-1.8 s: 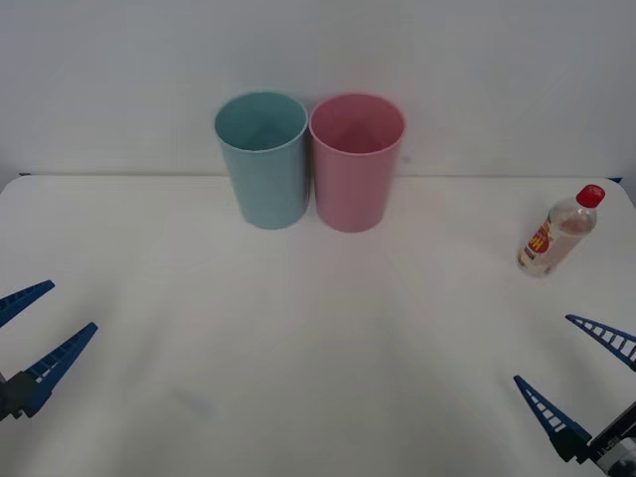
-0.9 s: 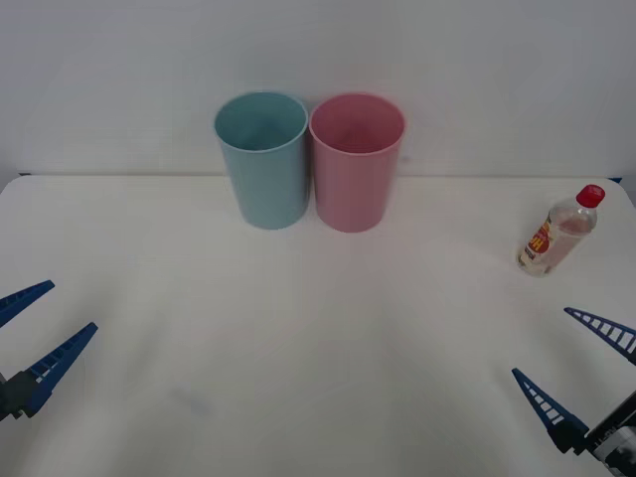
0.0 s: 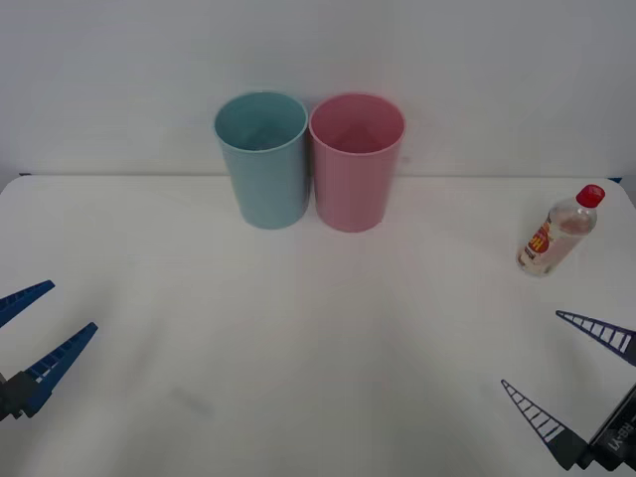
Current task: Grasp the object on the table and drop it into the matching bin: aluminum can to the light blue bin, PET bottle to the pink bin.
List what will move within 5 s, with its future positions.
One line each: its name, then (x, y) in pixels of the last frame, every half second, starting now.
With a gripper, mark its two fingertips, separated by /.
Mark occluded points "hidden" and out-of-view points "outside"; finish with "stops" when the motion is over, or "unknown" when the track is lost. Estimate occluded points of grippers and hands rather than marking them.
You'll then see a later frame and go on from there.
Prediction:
robot's right gripper: (509, 380)/(560, 316) (514, 370)/(561, 316) (535, 366)/(582, 317) (540, 355)/(590, 315) (576, 332)/outside (588, 320)/outside (549, 282)/(609, 277) (524, 253)/(580, 248) (516, 233)/(569, 230) (509, 224)/(562, 221) (525, 223)/(545, 222)

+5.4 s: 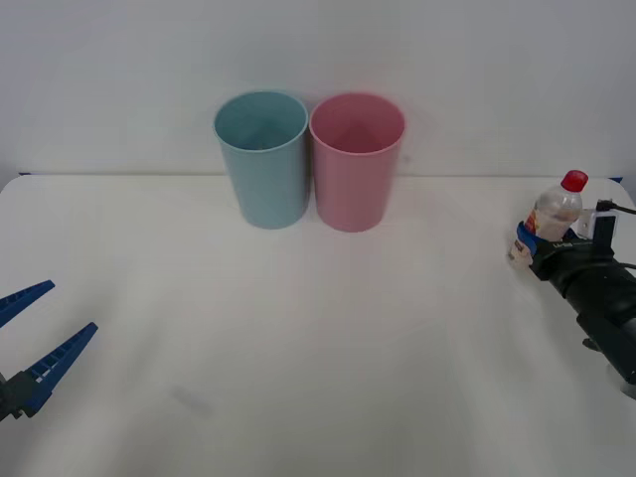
clear PET bottle with red cap: (547, 221) (545, 205) (541, 186) (518, 146) (496, 105) (461, 77) (411, 62) (378, 46) (361, 73) (351, 130) (351, 147)
robot's right gripper: (529, 224)/(542, 223) (519, 215)/(531, 214) (521, 188)/(534, 186) (525, 140)/(539, 136) (494, 103)/(507, 96) (429, 87)/(440, 78) (382, 70)/(391, 62) (351, 53)/(361, 47) (344, 54)/(356, 47) (329, 60)/(372, 33) (334, 69)/(377, 42)

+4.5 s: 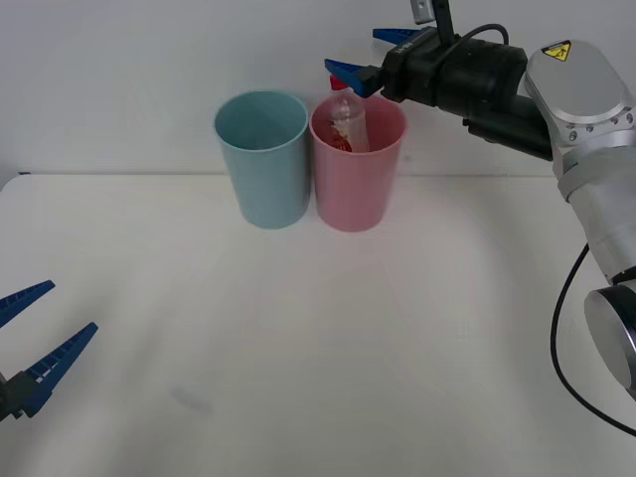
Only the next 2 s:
clear PET bottle with red cap: (351, 134) (351, 147) (351, 159) stops
robot's right gripper: (329, 60)/(372, 33) (334, 70)/(378, 43) (371, 107)/(415, 71) (435, 189)/(480, 145) (502, 280)/(550, 226)

